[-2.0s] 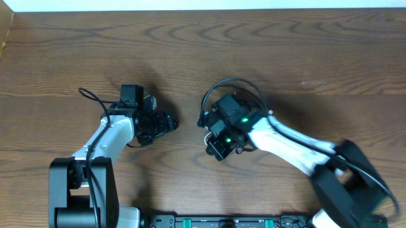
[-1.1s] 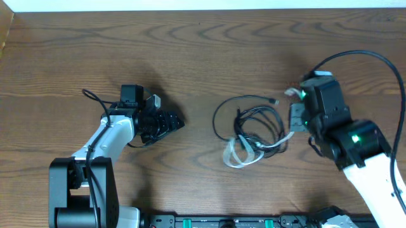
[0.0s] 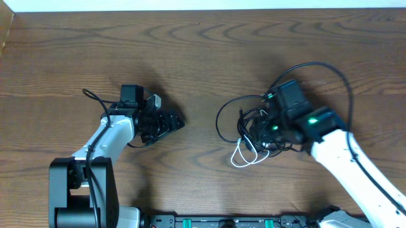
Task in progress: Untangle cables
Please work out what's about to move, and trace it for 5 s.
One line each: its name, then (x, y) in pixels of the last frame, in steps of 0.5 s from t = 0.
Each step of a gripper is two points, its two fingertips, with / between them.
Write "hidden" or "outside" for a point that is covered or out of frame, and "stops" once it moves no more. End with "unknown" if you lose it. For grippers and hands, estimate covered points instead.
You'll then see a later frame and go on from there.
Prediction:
white cable: (256, 144) (255, 147) (251, 149) (247, 151) (246, 151) (249, 151) (236, 131) (233, 76) (279, 41) (273, 97) (261, 103)
black cable bundle: (259, 127) (258, 127) (258, 127) (257, 126) (256, 125) (256, 125) (238, 120) (218, 105) (218, 102) (226, 106) (226, 106)
robot's right gripper: (250, 132)/(265, 132) (245, 145)/(252, 145) (233, 142)/(247, 145) (228, 144)/(243, 149) (226, 138)/(244, 146) (235, 142)/(235, 142) (219, 117)/(219, 117) (244, 58)/(244, 58) (324, 19)/(324, 19) outside (334, 46)/(359, 56)

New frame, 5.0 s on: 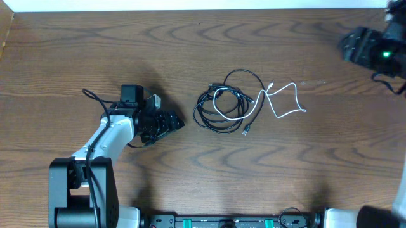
white cable: (261, 103) (261, 103) (260, 103) (255, 100) (249, 102) (247, 102) stops
robot's right gripper: (334, 46)/(359, 56) (290, 81)/(316, 95) (282, 107)/(300, 121) (269, 106)/(275, 109) (246, 106)/(264, 108) (251, 104)/(280, 111) (254, 99)/(281, 107) (240, 102)/(267, 104) (239, 99)/(261, 102) (245, 101)/(255, 103) (250, 102)/(250, 102)

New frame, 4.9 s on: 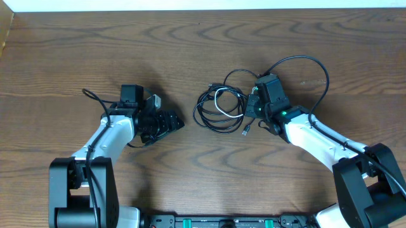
white cable: (244, 103) (259, 92) (295, 76) (260, 99) (262, 80) (251, 110) (274, 101) (288, 95) hidden hidden hidden
black cable bundle: (226, 106) (229, 108) (247, 118) (269, 128) (242, 126) (223, 125) (238, 128) (247, 130) stops
robot's right gripper: (250, 102)/(250, 102) (260, 88)/(260, 88) (316, 65)/(316, 65) (241, 88)/(241, 88) (231, 69)/(231, 69) (246, 88)/(246, 88) (293, 59)/(293, 59) (258, 81)/(258, 81) (327, 61)/(327, 61) outside outside

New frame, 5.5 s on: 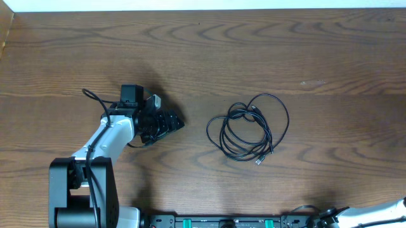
robot's left gripper: (164, 134)/(183, 124) (164, 134)/(183, 124) (164, 134)/(183, 124) (164, 134)/(183, 124) (164, 134)/(183, 124) (164, 133)/(183, 123) (166, 135)/(185, 125) (161, 124)/(182, 119) (163, 132)/(184, 128) stops
robot's right gripper: outside outside (349, 67)/(377, 88) (288, 105)/(315, 120) (258, 108)/(286, 117) (251, 112)/(279, 120) (246, 115)/(275, 121) (247, 114)/(277, 120) (247, 113)/(277, 119) (258, 116)/(275, 118) (256, 128)/(261, 127)

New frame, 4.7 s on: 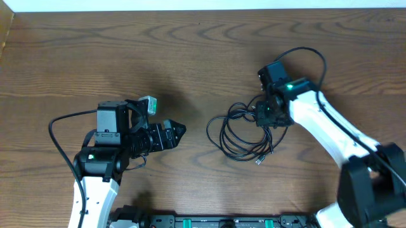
black cable bundle: (247, 130) (238, 128) (222, 118) (221, 122) (214, 132) (214, 131) (224, 131) (223, 127) (207, 121) (204, 120) (218, 129)
robot's left gripper: (163, 132)/(185, 129) (163, 132)/(185, 129) (163, 132)/(185, 129) (164, 127)/(184, 123) (174, 126)/(185, 125) (161, 129)/(162, 129) (158, 132)/(159, 131) (155, 131)/(156, 131) (159, 131)/(160, 131) (160, 131)/(161, 131) (160, 131)/(185, 127)
robot's right gripper: (258, 121)/(272, 121) (255, 128)/(255, 128) (245, 114)/(245, 114) (246, 118)/(246, 118) (236, 123)/(236, 123) (251, 122)/(251, 122) (269, 127)/(269, 127) (259, 110)/(259, 110) (226, 106)/(226, 106) (227, 107)/(227, 107) (235, 118)/(235, 118)

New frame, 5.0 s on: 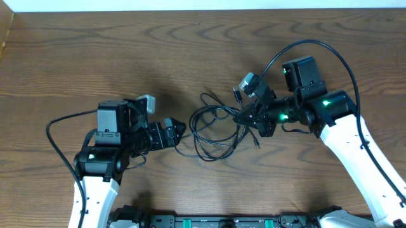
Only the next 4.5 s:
black cable bundle: (218, 129) (204, 140) (188, 133) (193, 132) (198, 131) (201, 131) (196, 130) (190, 127) (200, 129) (209, 132)
robot's left gripper: (160, 131)/(185, 127) (184, 127)/(194, 129) (169, 123)/(170, 123) (175, 121)/(176, 120) (192, 117)/(193, 117) (192, 117)/(193, 118) (182, 118)/(183, 118) (156, 116)/(157, 115) (152, 118)/(153, 117) (179, 112)/(180, 112)
robot's right gripper: (235, 118)/(235, 118) (228, 125)/(228, 125) (250, 119)/(250, 119) (252, 113)/(257, 112) (224, 116)/(232, 117) (199, 128)/(207, 131) (204, 126)/(204, 126) (225, 129)/(225, 129) (320, 140)/(320, 140) (295, 118)/(315, 132)

